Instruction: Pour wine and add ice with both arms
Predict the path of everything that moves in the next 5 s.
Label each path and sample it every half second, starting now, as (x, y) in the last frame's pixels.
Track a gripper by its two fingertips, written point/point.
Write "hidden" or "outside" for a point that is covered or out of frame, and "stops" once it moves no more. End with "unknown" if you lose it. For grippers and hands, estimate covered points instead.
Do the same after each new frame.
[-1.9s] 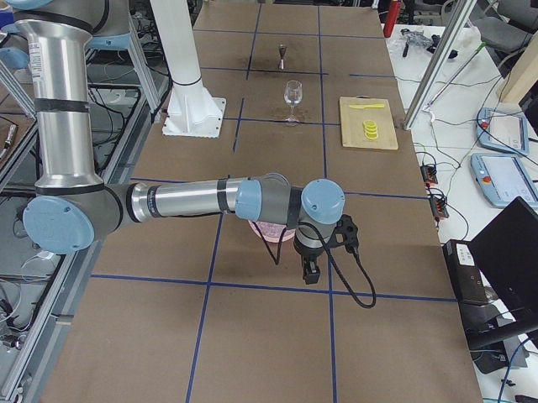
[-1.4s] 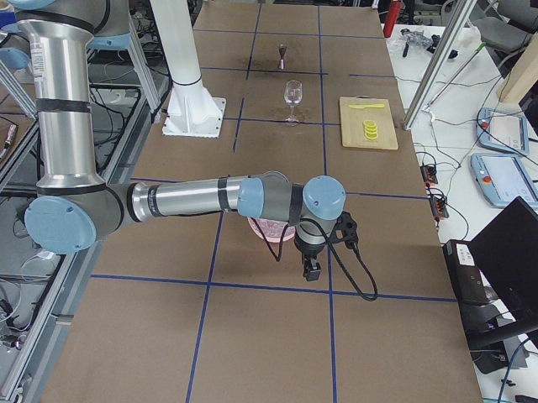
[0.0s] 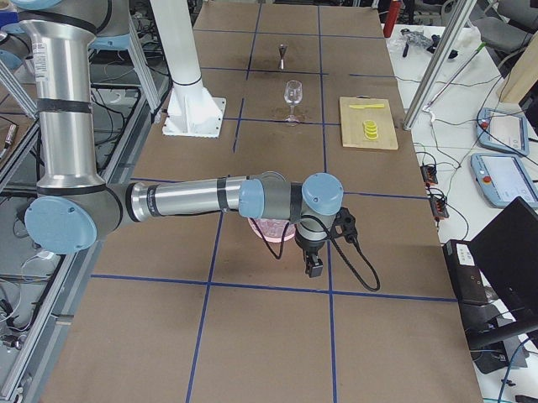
robot's left gripper: outside outside (312, 5)/(306, 15) (302, 12)/(296, 23) (293, 24)/(288, 34) (283, 32)/(280, 42) (276, 39)/(273, 49) (273, 44)/(269, 53) (272, 47)/(268, 57) (274, 49)/(270, 59) (274, 52)/(270, 62)
robot's right gripper: (300, 243)/(309, 271) (302, 242)/(312, 270) (303, 239)/(313, 268) (303, 236)/(314, 264) (303, 233)/(314, 261) stops

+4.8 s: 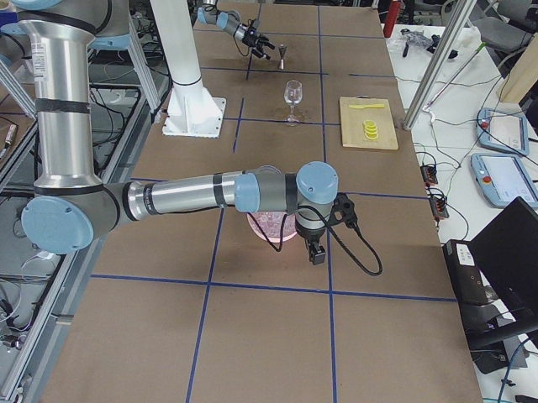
steel jigger: (282, 56) (282, 56) (282, 56) (282, 56) (282, 56) (282, 56) (283, 56) (284, 55) (285, 55) (285, 63) (289, 65)
robot's left gripper: (274, 51)/(270, 60) (274, 54)/(270, 63) (277, 55)/(273, 65) (282, 54)/(279, 64) (284, 55)/(282, 65) (286, 57)/(284, 64) (286, 60)/(286, 62) (289, 55)/(289, 57) (290, 57)/(289, 59) (288, 70)/(286, 73) (296, 72)/(293, 75)

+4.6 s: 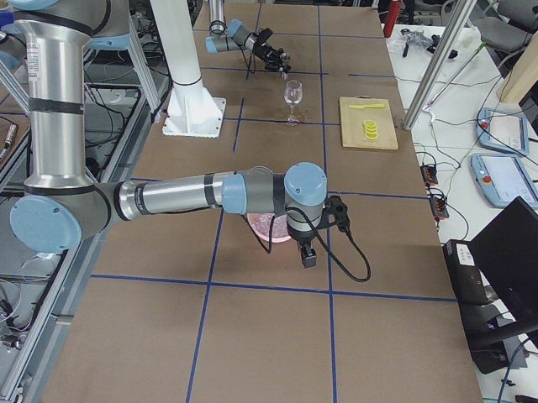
steel jigger: (285, 65) (290, 65) (295, 65) (299, 65) stops
robot's left gripper: (290, 71)/(287, 74) (297, 75)/(294, 77) (300, 77)/(297, 79) (306, 73)/(302, 76) stops
robot's right gripper: (297, 232)/(306, 261) (296, 234)/(304, 263) (294, 236)/(302, 265) (292, 237)/(300, 266) (288, 238)/(295, 268) (284, 240)/(291, 269) (282, 241)/(289, 271) stops

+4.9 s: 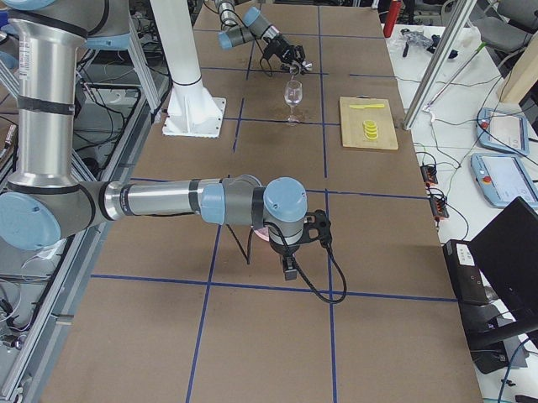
steel jigger: (302, 68) (303, 66) (304, 65) (305, 64) (306, 63) (302, 56) (298, 49) (291, 50) (284, 51) (279, 49) (276, 50)
robot's left gripper: (307, 73)/(305, 76) (309, 70)/(307, 73) (311, 69)/(309, 72) (313, 68)/(311, 70) (312, 67)/(310, 70) (309, 62)/(306, 66) (303, 53)/(300, 56) (296, 55)/(294, 57) (286, 56)/(285, 58) (284, 53)/(283, 55) (281, 53)/(280, 55)

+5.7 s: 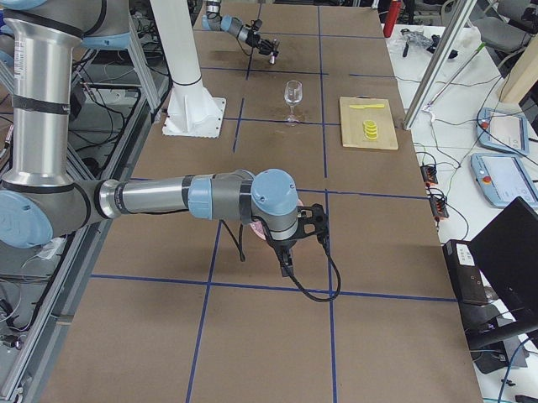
robot's left gripper: (278, 56)/(277, 57) (278, 55)/(277, 57) (277, 56)/(276, 58) (277, 56)/(275, 59) (274, 56)/(270, 61) (270, 53)/(265, 59) (267, 50)/(260, 57) (269, 39)/(261, 47) (275, 28)/(268, 37) (280, 21)/(272, 30) (288, 22)/(280, 30)

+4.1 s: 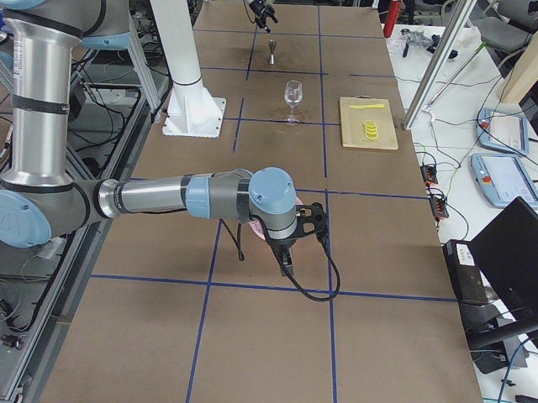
robot's left gripper: (276, 26)/(269, 35) (281, 22)/(273, 30) (290, 22)/(283, 29) (301, 20)/(294, 27) (313, 9)/(308, 16) (322, 1)/(318, 7) outside/(318, 6) (317, 4)/(312, 10) stops
robot's right gripper: (283, 237)/(288, 269) (284, 235)/(289, 266) (286, 229)/(291, 260) (286, 227)/(291, 257) (288, 222)/(294, 251) (295, 208)/(301, 235) (298, 195)/(302, 222) (290, 200)/(290, 226) (288, 197)/(287, 220) (282, 198)/(281, 220) (277, 204)/(276, 225)

